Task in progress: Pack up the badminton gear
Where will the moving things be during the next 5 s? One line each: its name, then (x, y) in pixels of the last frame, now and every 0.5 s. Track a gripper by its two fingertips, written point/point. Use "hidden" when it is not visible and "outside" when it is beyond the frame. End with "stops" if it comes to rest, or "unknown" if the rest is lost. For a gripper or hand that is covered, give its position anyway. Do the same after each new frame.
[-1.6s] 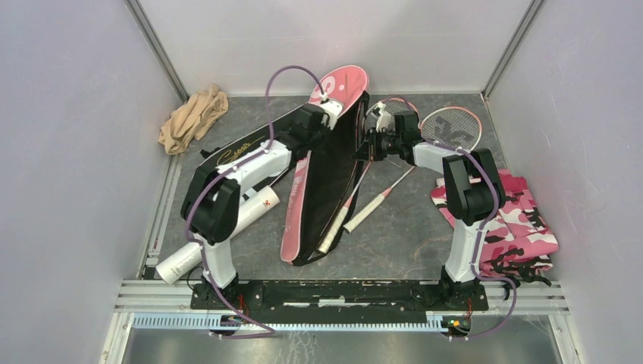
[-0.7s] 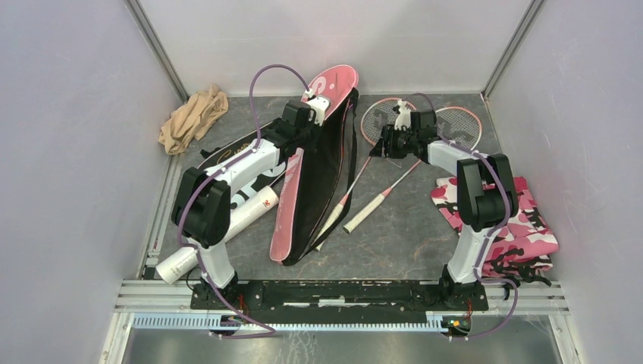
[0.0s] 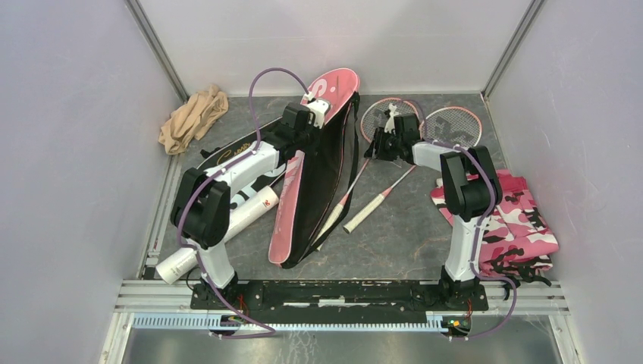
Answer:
pink badminton racket: (364, 169) (364, 168) (367, 167) (371, 164) (371, 162) (372, 163) (371, 164) (370, 164) (371, 163) (374, 161) (375, 159)
robot's left gripper: (318, 142)/(318, 142) (318, 143)/(318, 143) (317, 144)/(317, 144) (320, 146)/(320, 146) (332, 157)/(332, 157) (336, 163)/(336, 163) (327, 159)/(327, 159) (326, 161)/(326, 161) stops
robot's right gripper: (366, 155)/(373, 156) (368, 152)/(373, 152) (375, 148)/(375, 148) (377, 145)/(377, 145) (375, 138)/(375, 138) (377, 127)/(377, 127) (365, 137)/(375, 137) (374, 149)/(381, 149) (373, 150)/(377, 150) (377, 146)/(377, 146) (376, 134)/(376, 134)

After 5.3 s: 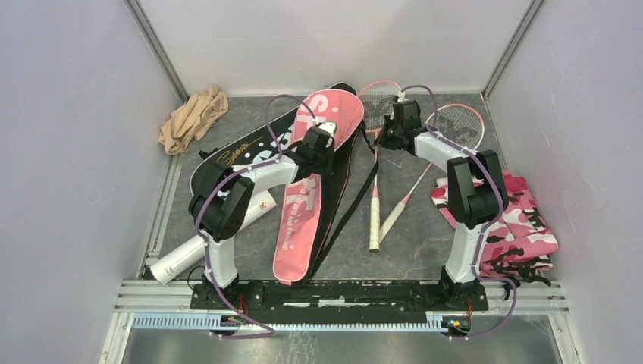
pink racket bag: (316, 181) (319, 181) (322, 181) (323, 183) (326, 185) (329, 186) (333, 187) (335, 186) (328, 180) (322, 172) (322, 166)
pink badminton racket: (377, 161) (379, 162) (384, 158) (388, 152) (386, 141) (384, 130) (379, 116) (375, 98) (379, 82) (391, 94) (398, 129)
robot's left gripper: (331, 168)/(331, 168) (332, 166)/(332, 166) (335, 168)/(335, 168) (335, 170)/(335, 170) (336, 171)/(336, 171) (341, 172)/(341, 172) (351, 176)/(351, 176) (351, 176)/(351, 176) (340, 169)/(340, 169) (329, 156)/(329, 156) (327, 145)/(327, 145)
robot's right gripper: (377, 142)/(377, 142) (378, 144)/(378, 144) (386, 141)/(386, 141) (393, 140)/(393, 140) (396, 130)/(396, 130) (387, 119)/(387, 119) (378, 109)/(378, 109) (375, 93)/(375, 93) (376, 74)/(376, 74) (401, 76)/(401, 76) (397, 132)/(397, 132)

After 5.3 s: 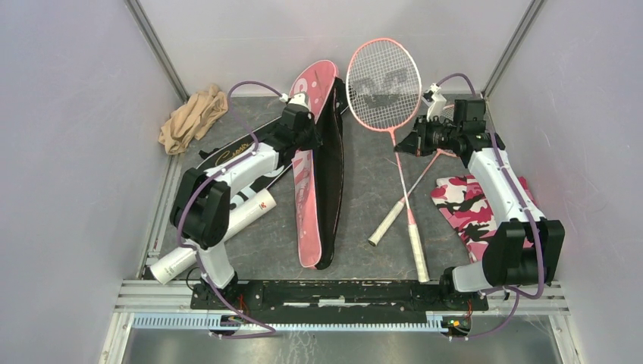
pink racket bag: (320, 163) (316, 161) (316, 161) (322, 164) (326, 165) (328, 168) stops
pink badminton racket: (397, 152) (388, 162) (382, 169) (374, 178) (369, 193) (364, 187) (355, 180) (353, 176) (352, 172) stops
robot's left gripper: (319, 138)/(319, 138) (313, 136)/(313, 136) (313, 136)/(313, 136) (318, 137)/(318, 137) (330, 141)/(330, 141) (338, 147)/(338, 147) (344, 150)/(344, 150) (342, 148)/(342, 148) stops
robot's right gripper: (396, 147)/(396, 147) (385, 161)/(385, 161) (378, 166)/(378, 166) (371, 173)/(371, 173) (366, 191)/(366, 191) (356, 176)/(356, 176) (343, 157)/(343, 157) (338, 150)/(343, 150) (348, 175)/(359, 167) (358, 204)/(365, 196) (357, 206)/(359, 204)

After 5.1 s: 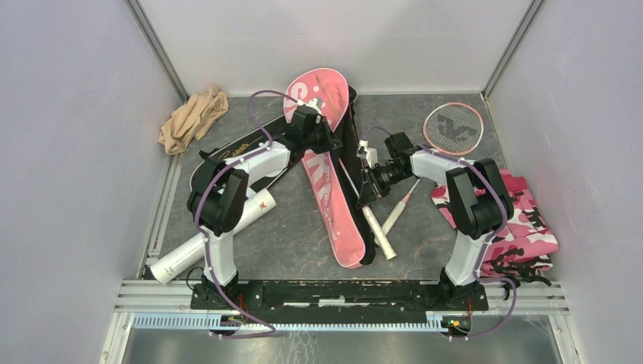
pink badminton racket: (349, 171) (348, 169) (346, 167) (343, 167) (343, 176) (343, 179) (341, 178) stops
robot's right gripper: (358, 205)/(359, 205) (356, 202)/(358, 201) (353, 197)/(355, 197) (346, 196)/(348, 196) (339, 196)/(344, 195) (337, 201)/(346, 196) (343, 212)/(350, 206) (343, 216)/(344, 215) (339, 199)/(339, 199) (339, 204)/(344, 201) (335, 202)/(337, 201)

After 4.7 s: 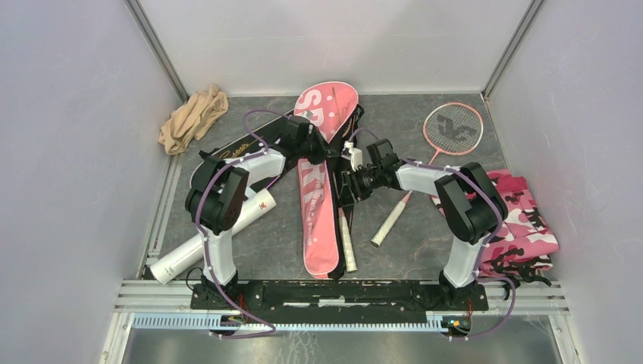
pink racket bag: (328, 174) (327, 171) (327, 168) (329, 166) (331, 166) (331, 168) (332, 166) stops
pink badminton racket: (338, 181) (337, 178) (337, 176) (339, 174) (340, 172) (342, 171) (344, 168) hidden hidden hidden hidden
robot's left gripper: (339, 155)/(339, 155) (338, 153)/(338, 153) (338, 149)/(338, 149) (341, 147)/(341, 147) (342, 150)/(346, 147) (345, 152)/(345, 152) (346, 150)/(346, 150) (349, 144)/(349, 144) (346, 145)/(346, 145) stops
robot's right gripper: (337, 205)/(343, 202) (337, 200)/(337, 200) (338, 194)/(338, 194) (339, 191)/(339, 191) (341, 189)/(341, 189) (342, 189)/(342, 189) (343, 186)/(343, 186) (338, 186)/(338, 186) (331, 183)/(337, 181) (356, 172)/(369, 163) (411, 162)/(431, 158)

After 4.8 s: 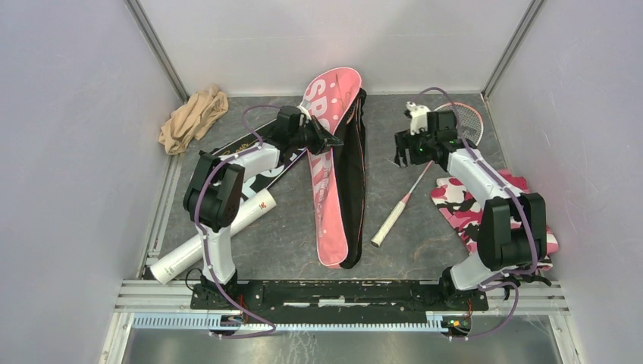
pink racket bag: (336, 165) (336, 165) (336, 165) (336, 165) (338, 163) (335, 161) (326, 156) (325, 156) (325, 157) (331, 161) (333, 164)
pink badminton racket: (427, 169) (427, 169) (426, 169) (418, 176) (416, 178) (415, 173) (417, 159) (411, 167) (404, 176) (389, 174) (366, 171)
robot's left gripper: (342, 143)/(342, 143) (342, 143)/(342, 143) (342, 143)/(342, 143) (341, 143)/(341, 143) (340, 140)/(340, 140) (335, 139)/(335, 139) (323, 133)/(323, 133) (323, 133)/(323, 133) (323, 132)/(323, 132) (331, 133)/(331, 133) (337, 138)/(337, 138)
robot's right gripper: (395, 160)/(415, 154) (416, 171)/(435, 170) (420, 170)/(428, 170) (417, 174)/(419, 174) (413, 175)/(417, 174) (414, 174)/(414, 174) (415, 158)/(415, 158) (406, 166)/(406, 166) (406, 178)/(406, 178) (388, 173)/(388, 173) (360, 164)/(360, 164)

